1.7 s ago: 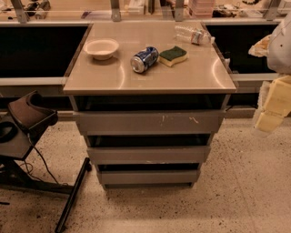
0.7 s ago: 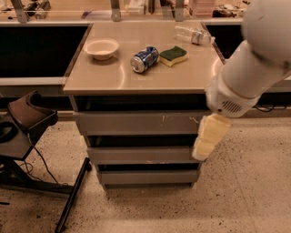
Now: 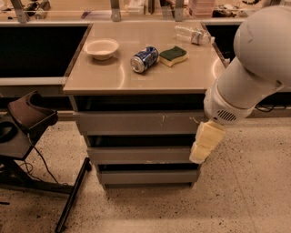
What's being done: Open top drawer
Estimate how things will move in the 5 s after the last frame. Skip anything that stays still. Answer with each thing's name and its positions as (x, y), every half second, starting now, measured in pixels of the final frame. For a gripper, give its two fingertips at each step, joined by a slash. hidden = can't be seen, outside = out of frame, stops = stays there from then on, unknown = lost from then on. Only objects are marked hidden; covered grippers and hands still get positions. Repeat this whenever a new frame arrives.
robot gripper with yellow fingers: (208, 94)/(195, 162) (196, 89)/(183, 148) (189, 92)/(176, 146) (184, 99)/(172, 150) (181, 97)/(167, 148) (179, 93)/(165, 146) (179, 95)/(164, 147) (175, 99)/(162, 149) (172, 101)/(161, 148) (173, 101)/(162, 146) (171, 105)/(164, 141)

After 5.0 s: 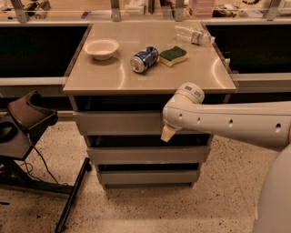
gray top drawer: (149, 115) (149, 116) (149, 116) (149, 117) (149, 117) (149, 118) (149, 119) (150, 120) (150, 121) (150, 125) (150, 127)
robot gripper with yellow fingers: (171, 105)/(164, 141) (170, 112)/(166, 131) (169, 115)/(167, 127) (169, 115)/(167, 128) (168, 116)/(166, 128) (167, 117)/(165, 129) (167, 118)/(165, 130) (168, 119)/(166, 131) (169, 121)/(166, 133) (168, 131)/(166, 139) (168, 156)/(165, 162)

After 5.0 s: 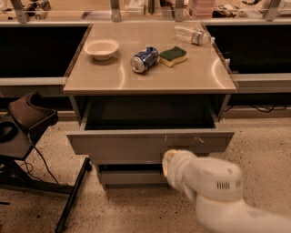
robot gripper with yellow fingers: (168, 156)/(165, 162) (168, 168)/(167, 173) (170, 165)/(164, 183) (174, 153)/(160, 197) (180, 141)/(161, 198) (184, 124)/(166, 182) (189, 107)/(172, 162) (191, 99)/(176, 153) (189, 103)/(174, 156) (186, 109)/(173, 160) (182, 116)/(172, 156)

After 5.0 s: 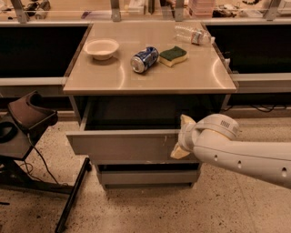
gray top drawer: (150, 127) (150, 127) (150, 129) (150, 130) (150, 132) (150, 133) (151, 135) (151, 136) (151, 137) (150, 139) (151, 141)
robot gripper with yellow fingers: (182, 116)/(172, 156) (180, 122)/(173, 149) (178, 127)/(173, 149) (178, 131)/(174, 151) (179, 134)/(175, 153) (179, 135)/(175, 154) (182, 138)/(178, 158) (185, 139)/(181, 160) (185, 141)/(181, 162) (186, 144)/(182, 165) (187, 147)/(183, 168)

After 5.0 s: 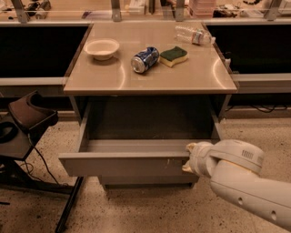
gray top drawer: (151, 141) (151, 142) (151, 144) (151, 146) (151, 148) (151, 151) (151, 152) (151, 153) stops
robot gripper with yellow fingers: (187, 147)/(183, 168) (187, 151)/(183, 169) (188, 155)/(184, 172) (188, 159)/(185, 176) (189, 163)/(186, 180) (189, 166)/(186, 183) (189, 169)/(186, 185) (190, 173)/(188, 185) (193, 178)/(192, 185) (197, 177)/(194, 190) (200, 170)/(193, 203)

